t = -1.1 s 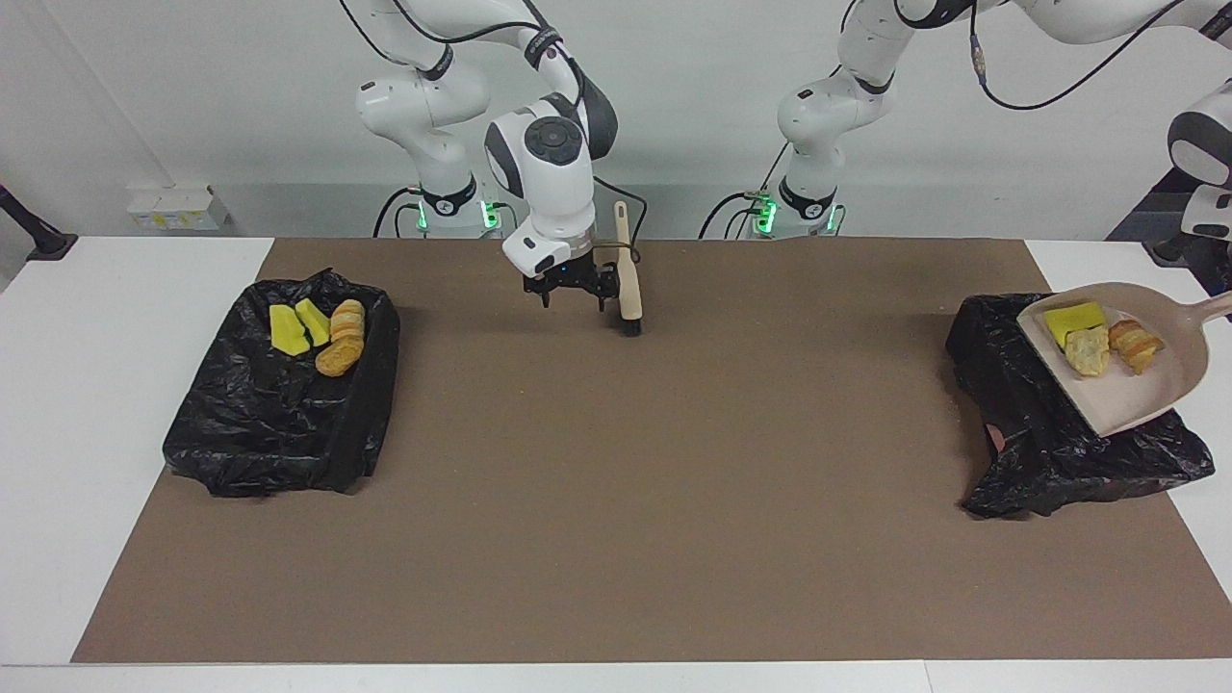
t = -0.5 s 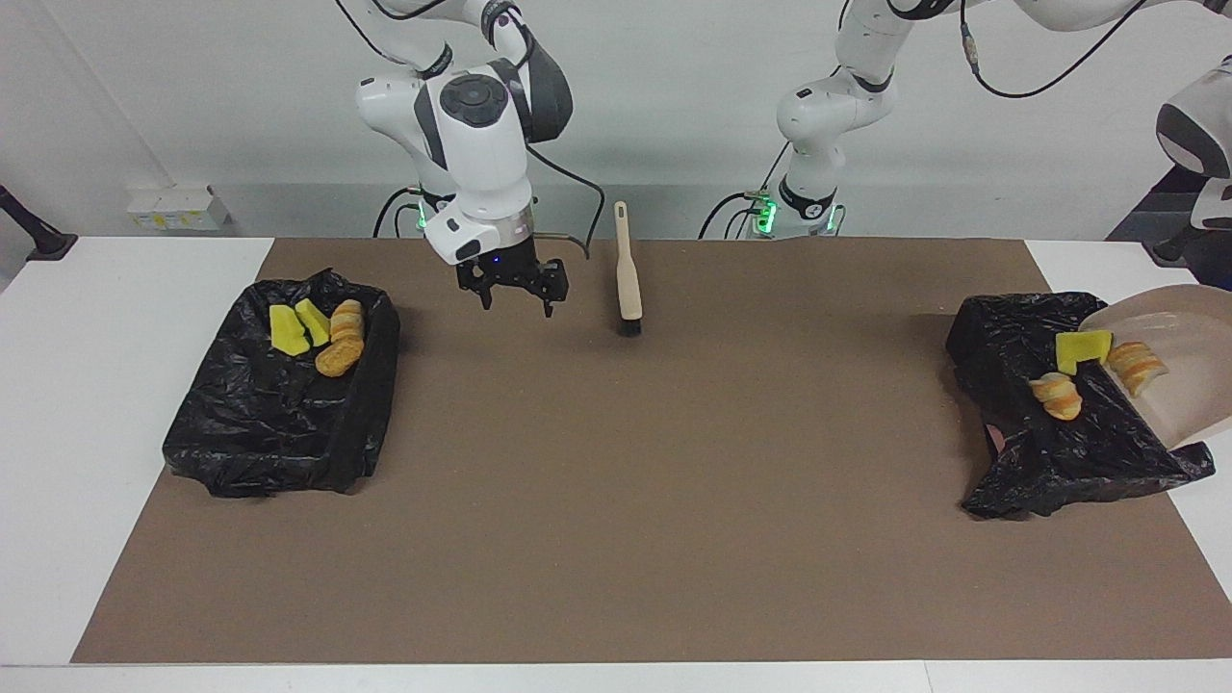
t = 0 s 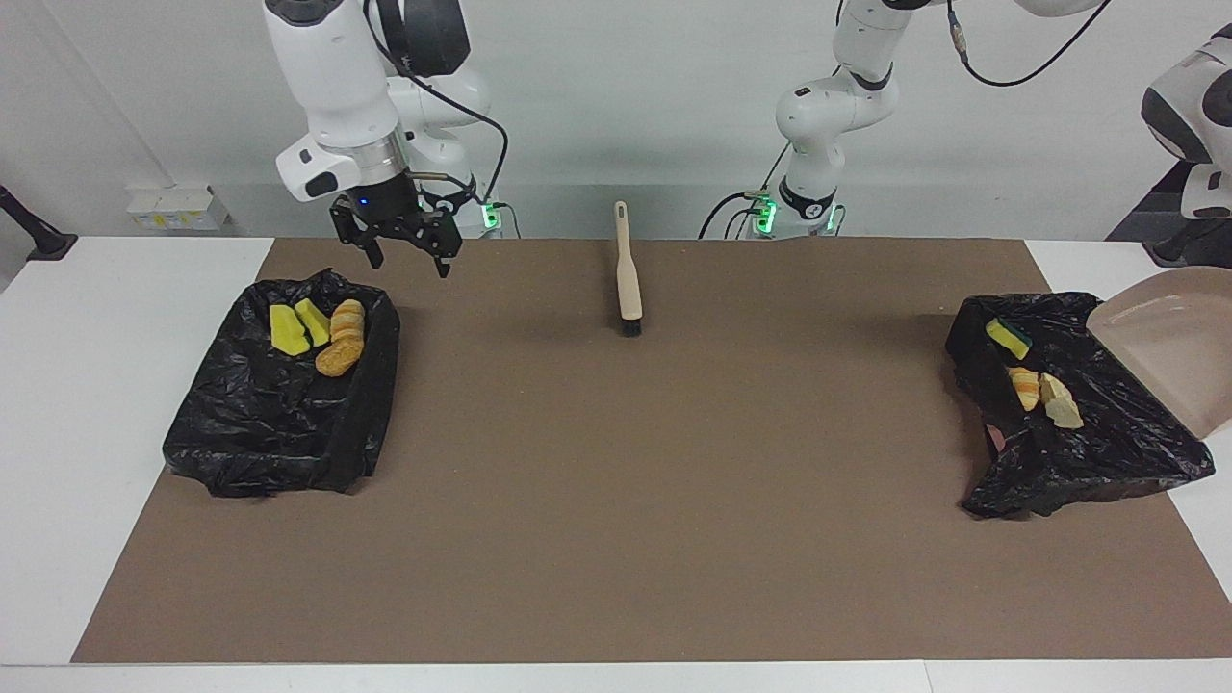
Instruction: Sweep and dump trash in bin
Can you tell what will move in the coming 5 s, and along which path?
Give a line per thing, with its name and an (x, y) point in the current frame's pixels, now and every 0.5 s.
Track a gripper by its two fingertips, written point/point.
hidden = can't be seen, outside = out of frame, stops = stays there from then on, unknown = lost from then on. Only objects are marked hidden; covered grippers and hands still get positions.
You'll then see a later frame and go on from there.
beige dustpan: (1184, 346) (1202, 340) (1166, 353) (1034, 359) (877, 377) (739, 379) (653, 381) (601, 391) stops
robot's left gripper: outside outside outside (1144, 284)/(1160, 300) (959, 307)/(974, 320) (787, 293)/(804, 301) (662, 294)/(679, 298) (611, 318)/(630, 322) (650, 345)/(702, 348) (777, 379)/(834, 383) (884, 348)/(944, 353)
robot's right gripper: (382, 265)/(444, 274) (290, 227)/(356, 233) (257, 205)/(323, 210) (257, 205)/(323, 210) (256, 205)/(322, 210) (258, 202)/(325, 206) (258, 199)/(327, 201) (254, 203)/(323, 205) stops

